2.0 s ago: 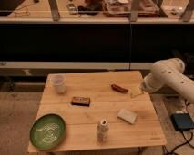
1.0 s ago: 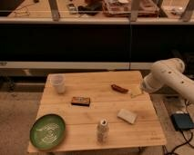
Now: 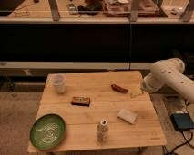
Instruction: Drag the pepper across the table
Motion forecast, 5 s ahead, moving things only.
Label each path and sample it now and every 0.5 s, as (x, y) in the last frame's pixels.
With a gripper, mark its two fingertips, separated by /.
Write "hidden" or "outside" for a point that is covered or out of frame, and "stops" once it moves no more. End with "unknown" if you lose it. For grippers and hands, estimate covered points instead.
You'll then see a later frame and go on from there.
dark red pepper: (119, 89) (119, 89) (119, 89) (119, 89) (119, 89) (119, 89) (119, 89) (119, 89) (119, 90) (117, 91) (115, 91)
robot's right gripper: (148, 91)/(131, 97) (147, 91)/(131, 96) (136, 79)/(123, 87) (133, 77)/(121, 87) (122, 79)/(112, 89) (121, 79)/(112, 89) (121, 82)/(113, 93) (119, 84)/(114, 93) (118, 86)/(114, 93) (117, 87)/(114, 92) (115, 86)/(112, 92)

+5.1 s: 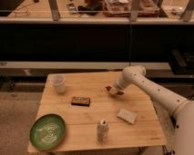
dark red pepper: (115, 91) (111, 95) (107, 98) (104, 102) (101, 106) (98, 110) (95, 113) (92, 115) (90, 117) (88, 120) (86, 122)
robot's right gripper: (114, 87)/(111, 92) (109, 91)/(107, 97) (106, 94)/(104, 101) (102, 98)/(101, 105) (100, 101)/(98, 109) (97, 106)/(96, 113) (93, 109)/(92, 118) (90, 110)/(90, 119) (88, 112)/(88, 121) (86, 115)/(87, 124) (84, 117)/(85, 126)

